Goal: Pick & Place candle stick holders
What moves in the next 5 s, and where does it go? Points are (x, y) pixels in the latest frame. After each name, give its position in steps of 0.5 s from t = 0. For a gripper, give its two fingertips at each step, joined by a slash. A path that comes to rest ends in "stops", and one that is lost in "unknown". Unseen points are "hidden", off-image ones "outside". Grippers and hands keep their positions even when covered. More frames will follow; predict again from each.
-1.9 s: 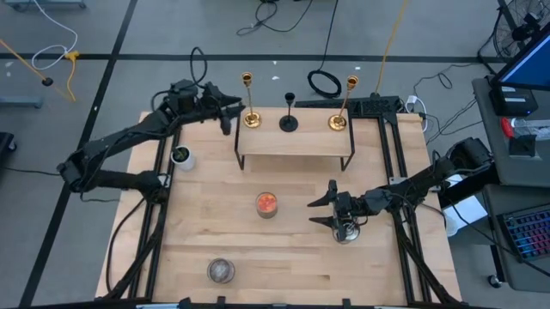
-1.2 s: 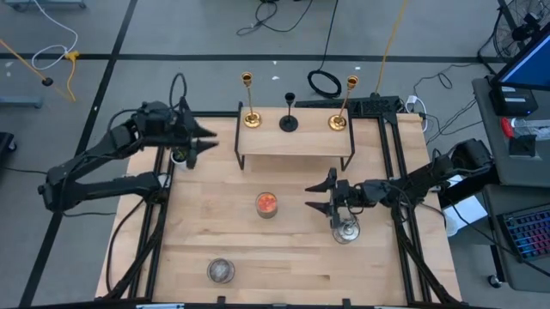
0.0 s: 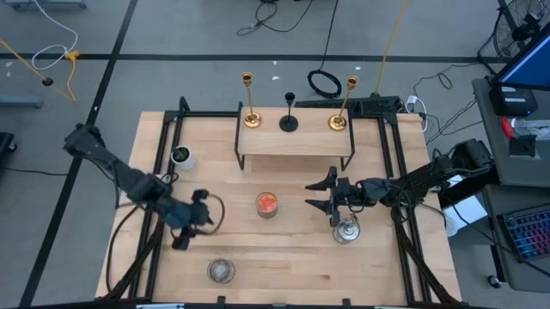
glass jar with grey candle: (221, 270) (221, 270) (221, 270) (220, 269) (218, 262) (231, 241) (255, 190) (261, 143) (258, 134) (255, 137) (255, 138)
robot's left gripper: (213, 223)/(210, 233) (221, 244)/(218, 254) (224, 259)/(220, 268) (225, 254)/(223, 263) (218, 253)/(218, 254) (238, 230)/(238, 230) (256, 172)/(256, 172) (252, 128)/(252, 129) (249, 119)/(249, 119) stops

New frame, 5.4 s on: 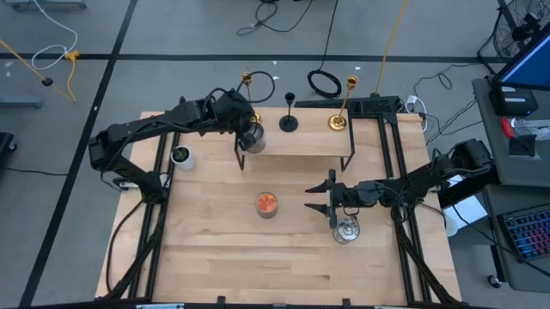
robot's left gripper: (249, 122)/(250, 123) (252, 114)/(256, 121) (255, 129)/(257, 136) (250, 168)/(250, 175) (216, 170)/(217, 177) (218, 177)/(219, 184) (211, 165)/(213, 171) (198, 158)/(199, 165) stops
robot's right gripper: (304, 203)/(305, 192) (304, 203)/(305, 192) (304, 203)/(305, 192) (304, 204)/(305, 192) (299, 205)/(299, 194) (273, 209)/(276, 199) (266, 203)/(269, 196) (271, 191)/(275, 184) (272, 193)/(276, 187) (276, 195)/(279, 190) (277, 195)/(277, 194)

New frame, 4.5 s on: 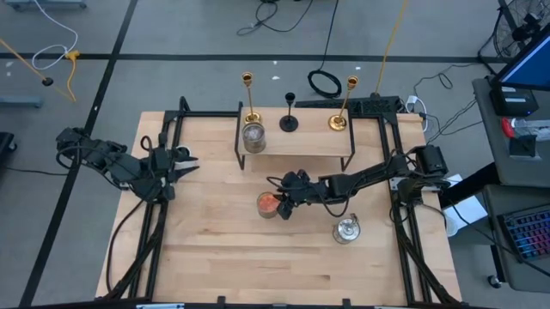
glass jar with orange candle: (268, 205) (272, 208) (276, 214) (282, 213) (287, 208) (289, 183) (291, 157) (292, 138) (293, 141) stops
robot's right gripper: (276, 195)/(279, 190) (277, 195)/(277, 194) (277, 203)/(277, 197) (281, 202)/(282, 198) (283, 198)/(283, 197) (283, 179)/(283, 179) (297, 126)/(297, 126) (300, 126)/(300, 126) (298, 126)/(299, 125) (296, 127)/(301, 123) (290, 123)/(294, 119)

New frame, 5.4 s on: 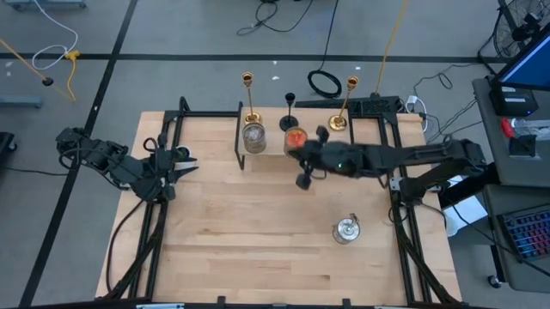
glass jar with white candle: (346, 230) (346, 230) (346, 230) (346, 230) (346, 230) (346, 230) (346, 229) (347, 227) (347, 226) (346, 227) (334, 231)
robot's right gripper: (289, 149)/(289, 149) (301, 158)/(301, 158) (300, 147)/(300, 147) (298, 148)/(298, 148) (295, 197)/(296, 193) (326, 227)/(328, 221) (341, 227)/(345, 220) (348, 220)/(351, 213) (352, 214)/(356, 207) (352, 217)/(355, 212) (346, 219)/(346, 219)

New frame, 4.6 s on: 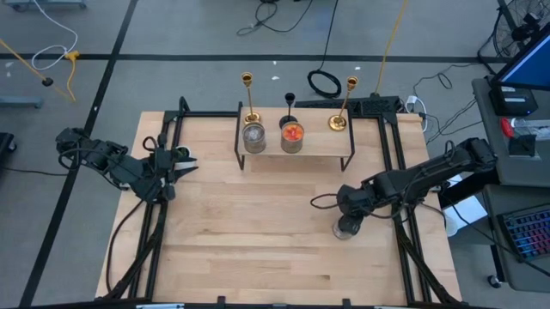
glass jar with white candle: (345, 227) (331, 232) (314, 211) (308, 185) (320, 158) (327, 145) (332, 141) (335, 149) (335, 149) (334, 146) (334, 142)
robot's right gripper: (352, 218)/(355, 214) (340, 218)/(340, 217) (323, 203)/(323, 203) (315, 173)/(315, 173) (326, 149)/(326, 149) (338, 135)/(338, 135) (343, 130)/(343, 130) (343, 131)/(345, 130) (342, 132)/(347, 127) (341, 131)/(347, 127) (339, 123)/(344, 119)

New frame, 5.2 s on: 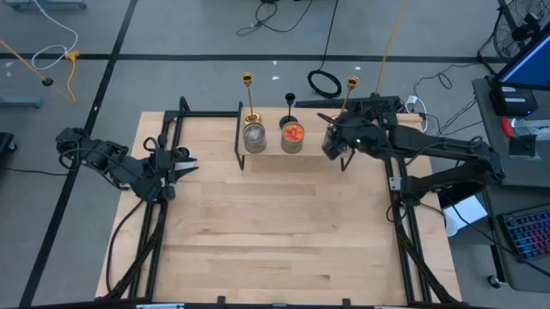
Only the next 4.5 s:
robot's left gripper: (198, 160)/(199, 167) (198, 164)/(199, 170) (198, 164)/(199, 171) (198, 164)/(199, 171) (198, 164)/(199, 170) (198, 161)/(199, 168) (202, 172)/(203, 179) (213, 187)/(212, 194) (218, 178)/(218, 184) (219, 173)/(219, 180)
robot's right gripper: (330, 126)/(335, 121) (320, 167)/(322, 162) (330, 156)/(330, 156) (332, 150)/(332, 150) (330, 150)/(330, 150) (333, 159)/(333, 159) (344, 167)/(344, 167) (351, 175)/(351, 175) (350, 177)/(350, 177) (345, 181)/(345, 181)

